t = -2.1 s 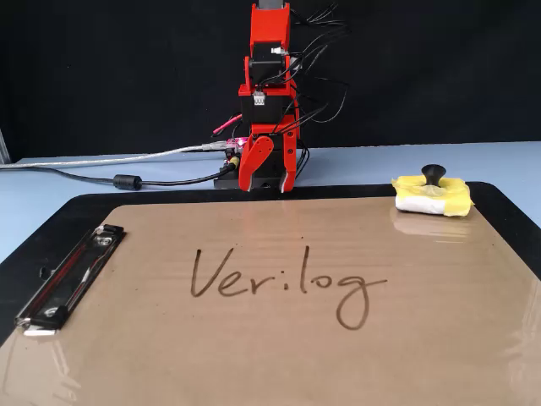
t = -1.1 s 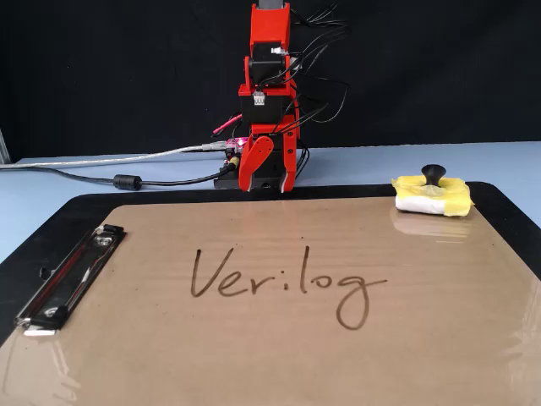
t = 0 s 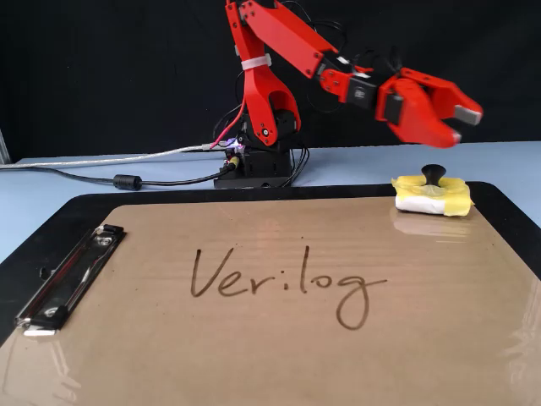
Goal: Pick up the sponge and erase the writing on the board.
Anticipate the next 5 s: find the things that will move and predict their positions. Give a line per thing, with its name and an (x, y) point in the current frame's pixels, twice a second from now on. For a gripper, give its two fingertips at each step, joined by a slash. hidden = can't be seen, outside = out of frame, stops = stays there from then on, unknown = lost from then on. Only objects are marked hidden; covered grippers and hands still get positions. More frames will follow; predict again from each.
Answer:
yellow sponge with black knob: (433, 194) (433, 194) (433, 194) (434, 194) (406, 201) (337, 218) (268, 236) (220, 266) (195, 280) (186, 278) (178, 286)
red robot gripper: (456, 140)/(478, 120) (440, 184)/(461, 162) (442, 183)/(453, 171) (443, 190)/(451, 179) (413, 196)/(420, 188) (336, 215)/(349, 211) (258, 234)/(277, 234) (202, 265)/(225, 267) (172, 278)/(191, 282) (160, 277)/(175, 281) (150, 286)/(165, 289)

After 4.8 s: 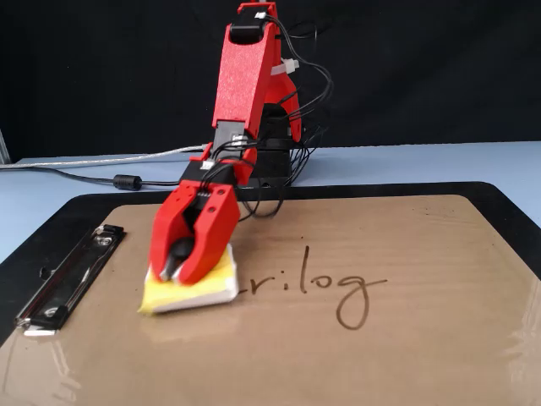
yellow sponge with black knob: (189, 277) (161, 299) (191, 321) (227, 307) (214, 239) (219, 239) (224, 239) (244, 248) (253, 283) (263, 292) (275, 285)
red robot gripper: (164, 279)/(178, 282) (130, 297)/(145, 301) (159, 321)/(175, 325) (202, 308)/(218, 309) (192, 236)/(207, 239) (198, 236)/(212, 239) (203, 236)/(217, 239) (227, 247)/(242, 249) (236, 282)/(251, 284) (248, 292)/(264, 293) (262, 285)/(278, 286)

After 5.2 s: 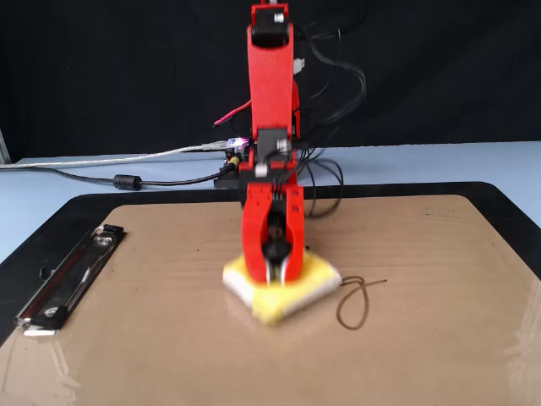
yellow sponge with black knob: (280, 282) (270, 281) (266, 255) (289, 271) (312, 287) (300, 216) (314, 236) (338, 269) (370, 285) (401, 275) (375, 289)
red robot gripper: (268, 282)/(284, 282) (255, 282)/(271, 282) (252, 255)/(267, 255) (278, 270)/(294, 270) (304, 286)/(321, 285) (297, 218)/(311, 217) (313, 240)/(328, 238) (337, 269)/(352, 267) (374, 282)/(391, 278) (413, 273)/(428, 267) (382, 286)/(398, 282)

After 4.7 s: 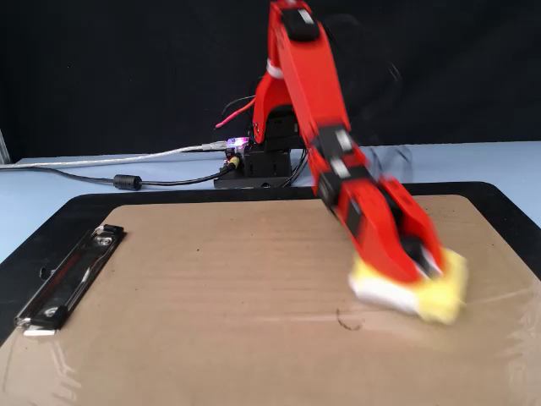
yellow sponge with black knob: (409, 281) (352, 294) (332, 311) (357, 329) (347, 322) (312, 285) (276, 249) (289, 223) (377, 215) (446, 208) (434, 200)
red robot gripper: (423, 279)/(438, 273) (356, 290)/(372, 287) (333, 306)/(350, 304) (361, 325)/(381, 321) (349, 318)/(369, 314) (307, 283)/(325, 282) (266, 248)/(281, 249) (281, 225)/(294, 224) (383, 217)/(394, 211) (464, 211)/(473, 200) (451, 200)/(461, 191)

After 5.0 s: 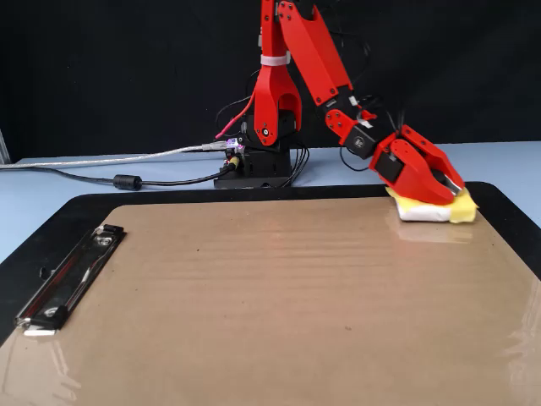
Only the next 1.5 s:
red robot gripper: (451, 200)/(461, 191) (432, 190)/(456, 171) (308, 182)/(345, 176) (243, 187)/(280, 189)

